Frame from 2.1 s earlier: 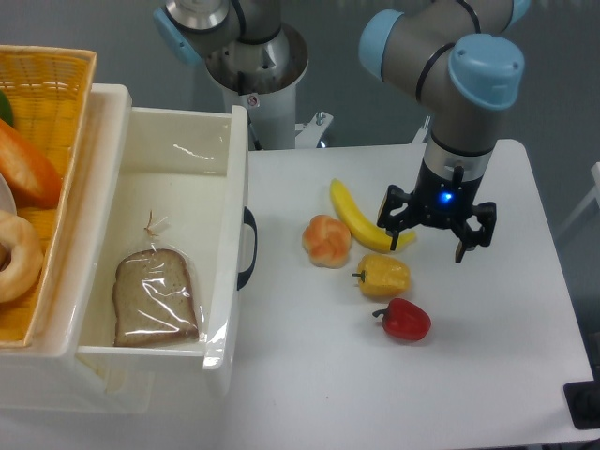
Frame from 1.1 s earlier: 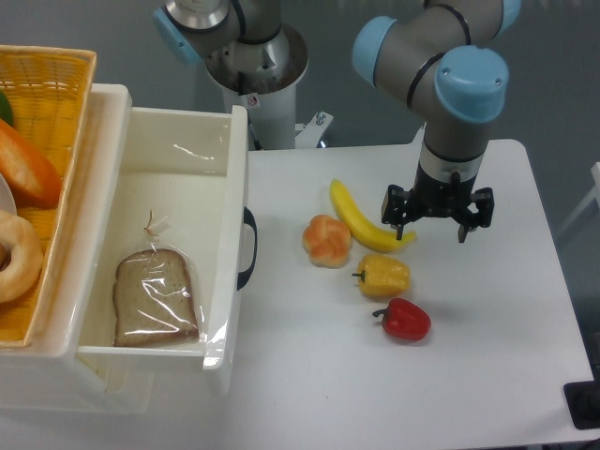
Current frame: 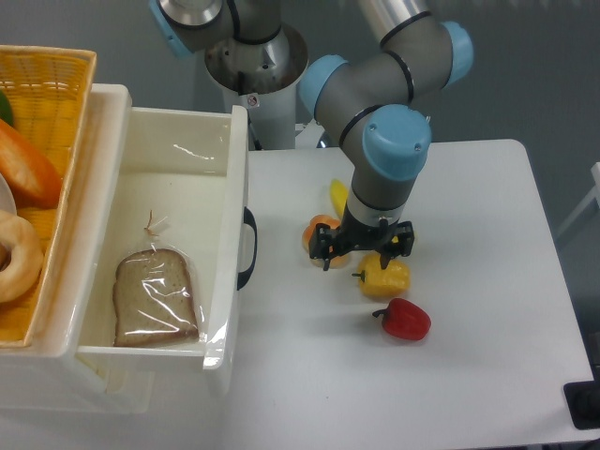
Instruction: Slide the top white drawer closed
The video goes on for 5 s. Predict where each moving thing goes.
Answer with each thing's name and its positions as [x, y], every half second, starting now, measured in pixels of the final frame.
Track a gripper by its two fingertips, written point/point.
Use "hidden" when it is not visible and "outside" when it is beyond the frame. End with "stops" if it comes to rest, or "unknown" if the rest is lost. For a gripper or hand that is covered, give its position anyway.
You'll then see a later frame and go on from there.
white drawer with black handle: [169, 244] [169, 244] [169, 244] [169, 244] [169, 244] [169, 244] [168, 243] [164, 243] [152, 242] [136, 241] [115, 240]
bagged bread slice: [156, 294] [156, 294] [156, 294] [156, 294] [156, 294] [156, 294] [155, 294] [151, 294] [138, 293] [121, 292] [100, 291]
gripper: [379, 264]/[326, 265] [358, 274]/[305, 274] [346, 279]/[293, 277] [338, 283]/[285, 279] [330, 284]/[278, 280] [330, 284]/[277, 279] [323, 286]/[270, 280] [317, 287]/[264, 281] [307, 285]/[254, 278] [291, 285]/[237, 276] [269, 287]/[215, 275]

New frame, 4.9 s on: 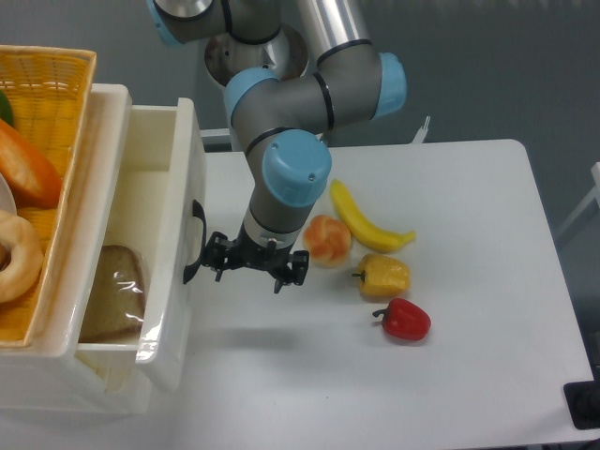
white drawer with black handle: [120, 240] [98, 239] [88, 239] [77, 238] [70, 238] stops
bagged bread slice: [105, 292] [82, 291] hidden hidden hidden hidden hidden hidden hidden hidden hidden
gripper: [274, 287]/[220, 276] [253, 288]/[199, 274] [235, 289]/[181, 273] [231, 289]/[177, 272] [225, 288]/[171, 271] [230, 287]/[175, 271] [337, 280]/[278, 276] [421, 253]/[362, 251] [479, 185]/[421, 182] [523, 89]/[468, 83] [534, 3]/outside

